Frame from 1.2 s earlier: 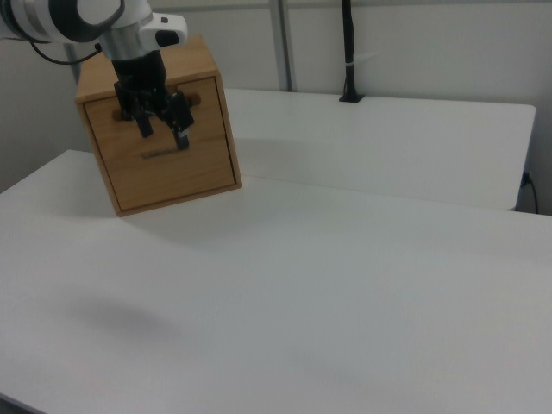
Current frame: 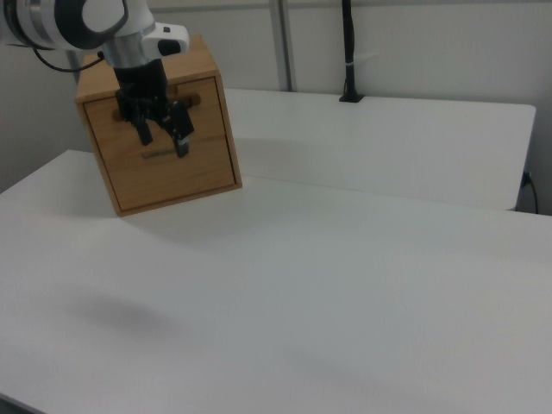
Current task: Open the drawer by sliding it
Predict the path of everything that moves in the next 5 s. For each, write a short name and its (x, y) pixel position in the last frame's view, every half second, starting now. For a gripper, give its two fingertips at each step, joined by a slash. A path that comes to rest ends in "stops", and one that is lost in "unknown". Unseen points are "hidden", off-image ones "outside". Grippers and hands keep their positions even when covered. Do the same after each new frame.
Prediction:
wooden drawer with black handle: (154, 114) (154, 114) (154, 114) (154, 114) (154, 114) (154, 114) (154, 114) (154, 115) (154, 115) (156, 120) (158, 127)
gripper: (183, 155)/(150, 144) (171, 163)/(150, 145) (165, 147)/(158, 119) (164, 125)/(160, 108) (158, 122)/(154, 107) (161, 126)/(157, 111) (162, 124)/(158, 110) (155, 127)/(152, 114) (156, 120)/(155, 115) (157, 124)/(156, 118) (159, 136)/(157, 131)

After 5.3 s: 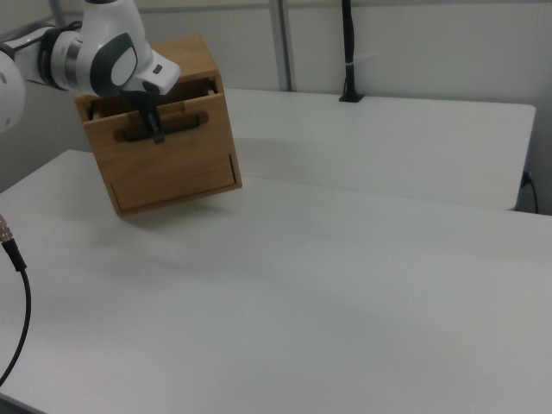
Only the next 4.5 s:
wooden drawer with black handle: (159, 131) (161, 138) (164, 146) (167, 151) stops
gripper: (161, 141)/(159, 137) (163, 154)/(162, 150) (172, 163)/(170, 160) (179, 171)/(176, 168) (197, 178)/(182, 160) (191, 157)/(173, 134) (169, 151)/(149, 131) (190, 146)/(156, 139) (208, 144)/(170, 139) (200, 146)/(163, 141)

